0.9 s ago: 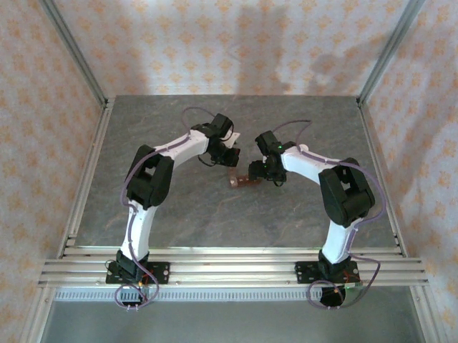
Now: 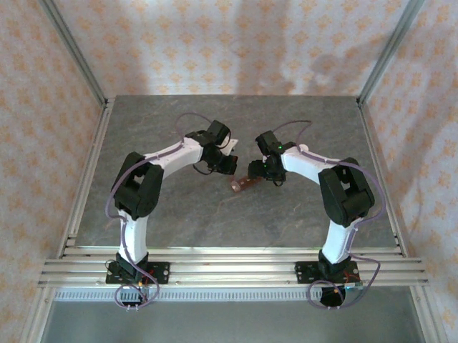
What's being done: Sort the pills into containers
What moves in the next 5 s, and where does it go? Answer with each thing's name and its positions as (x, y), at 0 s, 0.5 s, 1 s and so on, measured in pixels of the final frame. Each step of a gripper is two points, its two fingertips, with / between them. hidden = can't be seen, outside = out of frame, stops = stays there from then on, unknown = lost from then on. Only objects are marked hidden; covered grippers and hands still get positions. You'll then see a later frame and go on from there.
robot's left gripper: (234, 172)/(234, 172) (235, 184)/(235, 184) (238, 186)/(238, 186) (238, 187)/(238, 187) (237, 187)/(237, 188) (237, 173)/(237, 173) (212, 130)/(221, 133) (170, 124)/(198, 130) (136, 143)/(165, 143) (134, 159)/(161, 158) (142, 161)/(167, 162)
robot's right gripper: (254, 176)/(273, 177) (254, 176)/(273, 178) (254, 176)/(273, 178) (253, 176)/(272, 178) (253, 176)/(272, 178) (252, 174)/(271, 175) (252, 143)/(273, 146) (293, 121)/(319, 130) (343, 129)/(365, 148) (343, 146)/(365, 162) (332, 163)/(354, 177)

